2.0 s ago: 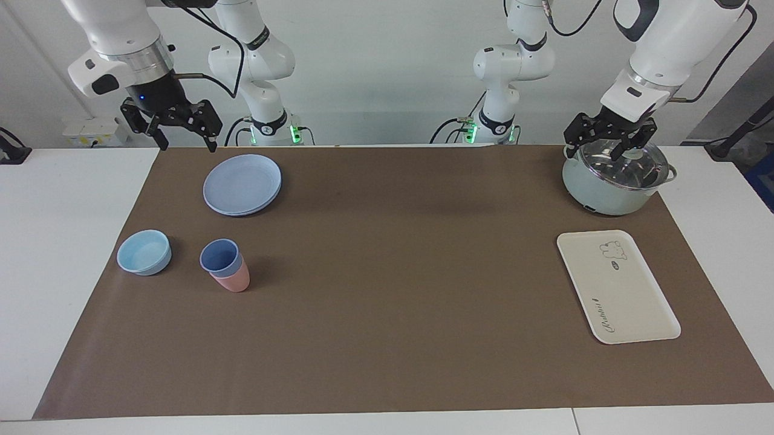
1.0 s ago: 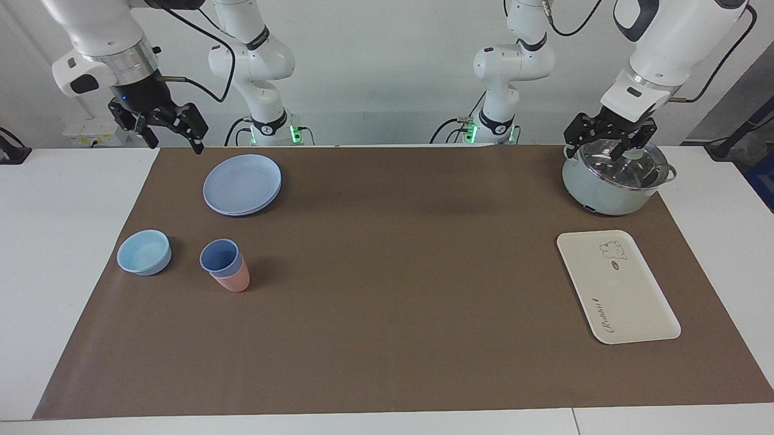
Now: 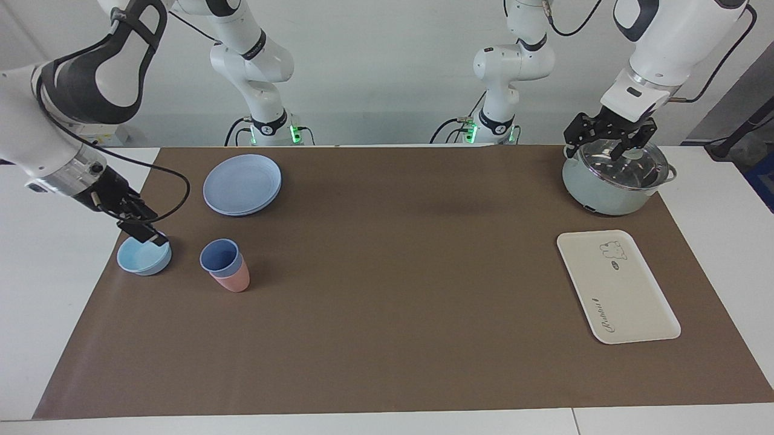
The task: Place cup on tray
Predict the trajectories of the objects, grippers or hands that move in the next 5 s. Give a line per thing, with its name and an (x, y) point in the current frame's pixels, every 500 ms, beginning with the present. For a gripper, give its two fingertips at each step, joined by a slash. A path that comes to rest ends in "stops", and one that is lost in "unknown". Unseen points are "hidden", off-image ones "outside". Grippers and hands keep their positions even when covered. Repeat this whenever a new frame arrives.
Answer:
blue cup: (225, 262) (225, 262) (225, 262) (225, 262) (225, 262) (225, 261) (226, 260) (235, 259) (277, 239) (318, 219) (359, 197)
pink cup: (229, 269) (229, 269) (229, 269) (229, 269) (229, 269) (230, 269) (231, 268) (240, 267) (279, 248) (318, 230) (357, 209)
robot's left gripper: (572, 154)/(613, 157) (572, 154)/(613, 157) (572, 154)/(613, 157) (572, 154)/(613, 157) (572, 154)/(613, 157) (572, 154)/(613, 157) (572, 154)/(613, 157) (572, 154)/(613, 157) (572, 154)/(613, 157) (547, 166)/(585, 165) (460, 184)/(487, 179)
robot's right gripper: (155, 219)/(164, 242) (170, 248)/(166, 275) (185, 264)/(180, 293) (206, 267)/(203, 296) (222, 266)/(219, 293) (232, 264)/(229, 290) (241, 265)/(238, 291) (250, 265)/(247, 288) (267, 253)/(267, 276) (318, 235)/(318, 259) (354, 210)/(359, 233)

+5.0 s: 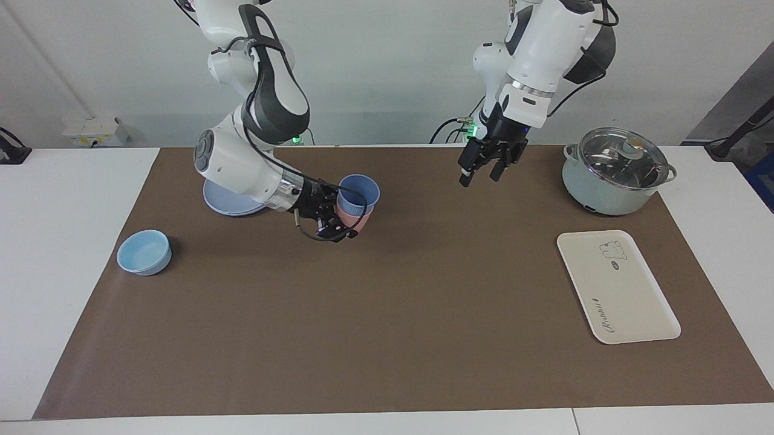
blue cup: (357, 197) (386, 192) (387, 191) (390, 190) (428, 190) (510, 210) (565, 227) (583, 240) (602, 254) stops
pink cup: (354, 209) (381, 204) (382, 203) (381, 206) (362, 213) (311, 234) (274, 247) (254, 252) (235, 257) (228, 257) (224, 256)
robot's left gripper: (465, 184)/(493, 179) (415, 182)/(437, 178) (401, 192)/(418, 189) (403, 190)/(405, 189) (437, 180)/(438, 179) (516, 200)/(518, 199) (616, 231)/(617, 231) (631, 251)/(632, 250) (625, 252)/(641, 248) (584, 218)/(622, 220) (535, 194)/(573, 197)
robot's right gripper: (351, 211)/(356, 234) (375, 206)/(380, 229) (376, 206)/(381, 229) (374, 209)/(378, 232) (365, 214)/(368, 237) (316, 234)/(311, 260) (273, 246)/(266, 273) (250, 250)/(244, 275) (244, 254)/(239, 278) (239, 256)/(233, 279) (236, 255)/(231, 277)

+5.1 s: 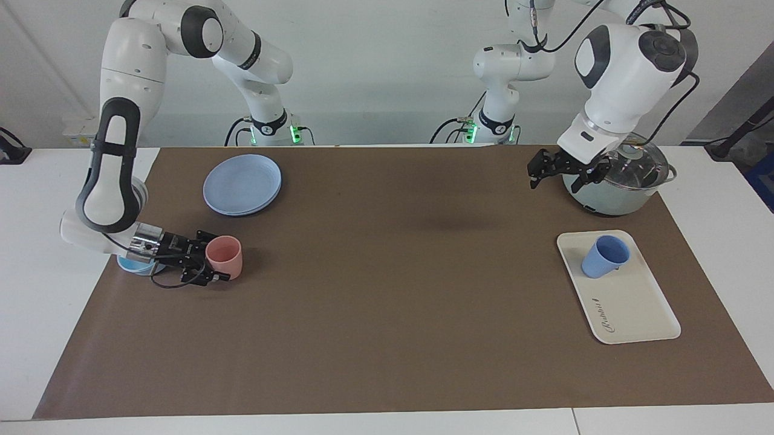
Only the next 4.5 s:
robot's left gripper: (536, 185)/(574, 189) (549, 162)/(589, 165) (560, 162)/(600, 165) (565, 161)/(605, 162) (565, 161)/(606, 163) (565, 161)/(606, 163) (565, 161)/(606, 163) (566, 162)/(606, 163) (568, 168)/(609, 168) (569, 168)/(609, 169)
robot's right gripper: (236, 255)/(231, 278) (226, 253)/(218, 279) (199, 254)/(192, 277) (171, 232)/(180, 250) (197, 210)/(230, 218) (213, 181)/(253, 182) (188, 165)/(232, 166) (173, 165)/(217, 168) (183, 166)/(227, 168) (184, 165)/(228, 166)

